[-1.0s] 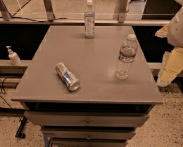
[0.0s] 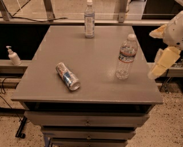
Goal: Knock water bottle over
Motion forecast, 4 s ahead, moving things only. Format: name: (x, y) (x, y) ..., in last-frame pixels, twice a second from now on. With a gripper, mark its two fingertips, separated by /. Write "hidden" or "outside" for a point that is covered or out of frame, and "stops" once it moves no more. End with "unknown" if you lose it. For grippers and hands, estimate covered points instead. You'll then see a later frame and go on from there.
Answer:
clear water bottle with red-edged label: (126, 57) (126, 57) (122, 58) (114, 59) (107, 58) (98, 56) (88, 54) (82, 53) (82, 53)
robot gripper: (150, 77)/(150, 34) (138, 74)/(140, 39) (124, 78)/(127, 44) (110, 78)/(114, 46) (99, 73)/(102, 42) (98, 69)/(103, 38) (98, 65)/(105, 35) (102, 61)/(110, 31) (118, 56)/(124, 25)

